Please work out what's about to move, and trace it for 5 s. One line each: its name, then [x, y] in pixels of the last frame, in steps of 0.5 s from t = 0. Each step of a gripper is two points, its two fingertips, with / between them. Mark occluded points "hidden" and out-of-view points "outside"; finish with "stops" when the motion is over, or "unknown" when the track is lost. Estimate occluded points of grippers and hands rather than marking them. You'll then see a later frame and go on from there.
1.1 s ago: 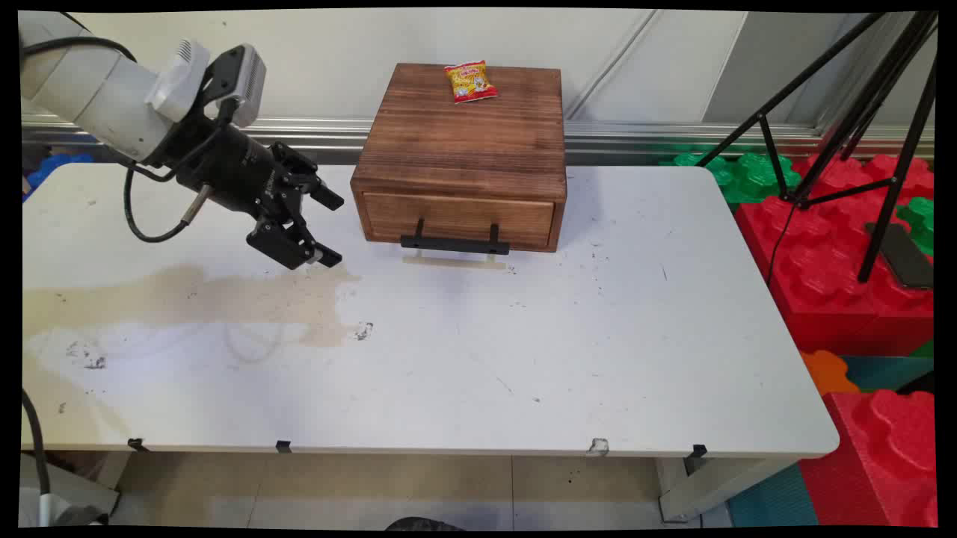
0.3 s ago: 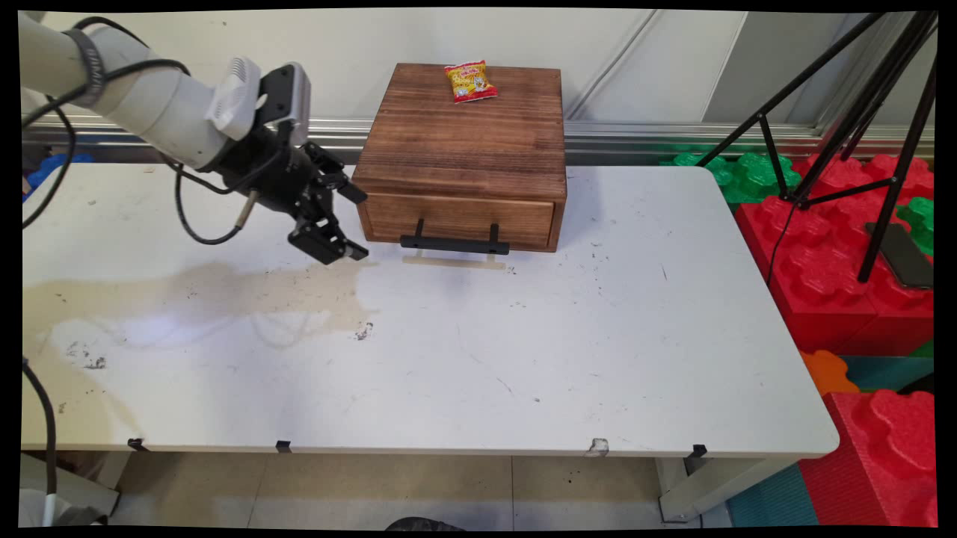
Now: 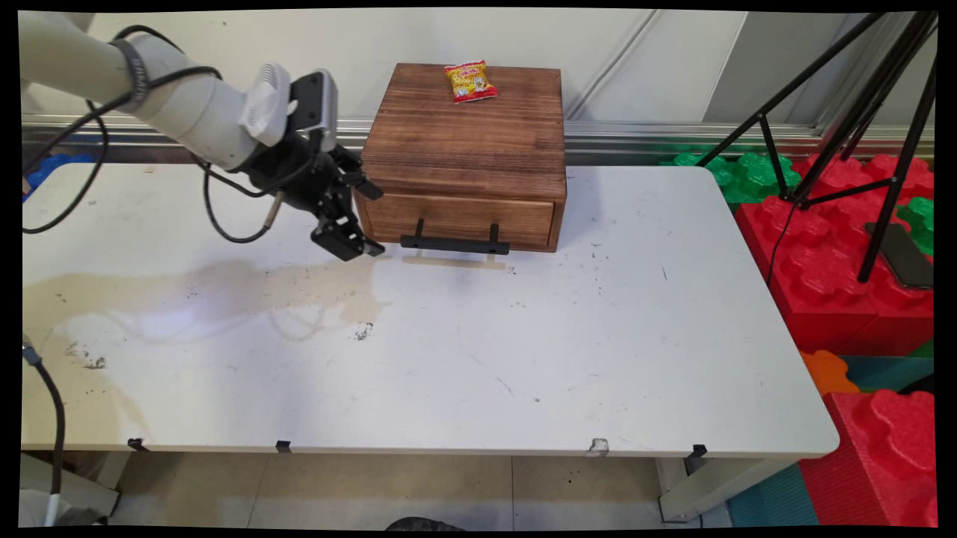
wooden drawer with black handle: [461, 173] [461, 173] [461, 173] [461, 173] [461, 173] [461, 176] [461, 179] [460, 184] [459, 189] [458, 197] [458, 205]
black robot gripper: [381, 194]/[383, 251] [406, 203]/[408, 256] [423, 215]/[425, 269] [439, 225]/[439, 279] [446, 233]/[446, 286] [447, 239]/[448, 291] [447, 244]/[449, 296] [444, 249]/[447, 302] [440, 255]/[445, 309] [433, 265]/[437, 320] [426, 275]/[429, 330]

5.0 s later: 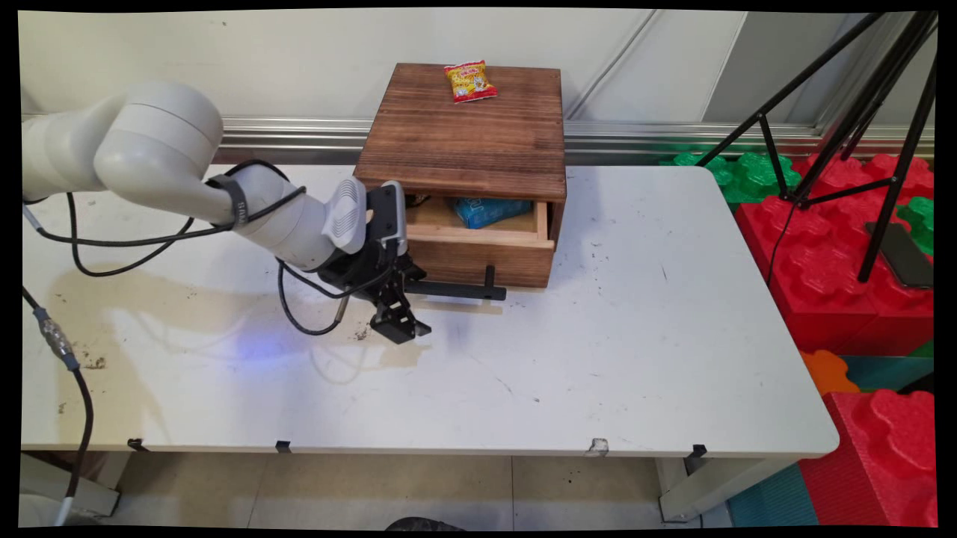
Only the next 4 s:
wooden drawer with black handle: [458, 205] [457, 216] [456, 229] [455, 240] [455, 251] [454, 257] [453, 262] [453, 267] [453, 273]
blue rectangular packet: [492, 206] [492, 219] [490, 232] [490, 243] [489, 254] [488, 260] [487, 265] [486, 269] [486, 275]
yellow and green snack bag: [414, 187] [410, 198] [408, 209] [406, 219] [404, 229] [402, 235] [400, 240] [399, 243] [398, 248]
black robot gripper: [426, 275]/[429, 330] [419, 292]/[422, 351] [416, 311]/[417, 372] [416, 327]/[417, 391] [417, 344]/[417, 409] [417, 352]/[417, 421] [417, 360]/[417, 430] [417, 367]/[418, 438] [417, 375]/[420, 447]

